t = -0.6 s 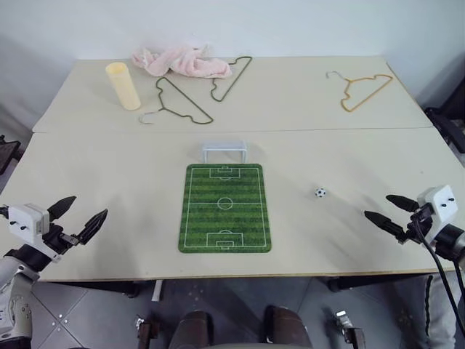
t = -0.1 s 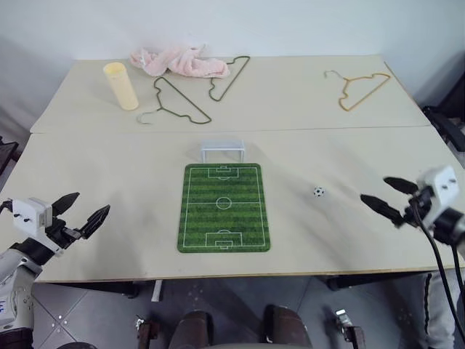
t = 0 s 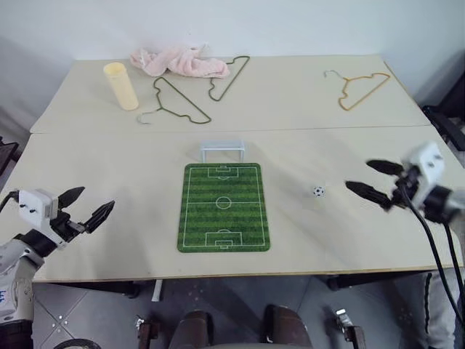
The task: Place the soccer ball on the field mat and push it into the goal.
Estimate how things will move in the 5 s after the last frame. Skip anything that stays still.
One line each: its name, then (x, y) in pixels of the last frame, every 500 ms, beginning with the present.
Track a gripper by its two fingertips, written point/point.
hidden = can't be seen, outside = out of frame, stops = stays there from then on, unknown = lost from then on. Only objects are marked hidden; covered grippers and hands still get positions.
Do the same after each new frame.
small soccer ball: (319, 192) (317, 190) (315, 188) (294, 189) (238, 222) (215, 242) (215, 239) (212, 241) (210, 239) (209, 241) hidden
left gripper: (85, 187)/(115, 201) (101, 189)/(127, 208) (118, 192)/(140, 216) (131, 202)/(148, 231) (136, 213)/(147, 247) (131, 217)/(142, 254) (124, 222)/(137, 259) (125, 212)/(139, 249) (128, 211)/(141, 246) (129, 213)/(142, 249) (130, 209)/(142, 245)
right gripper: (365, 162)/(345, 183) (344, 171)/(330, 187) (322, 180)/(315, 192) (292, 184)/(290, 195) (236, 216)/(238, 229) (212, 236)/(216, 250) (212, 233)/(216, 246) (209, 229)/(216, 250) (205, 232)/(213, 251) (196, 250)/(198, 255) (198, 210)/(199, 214)

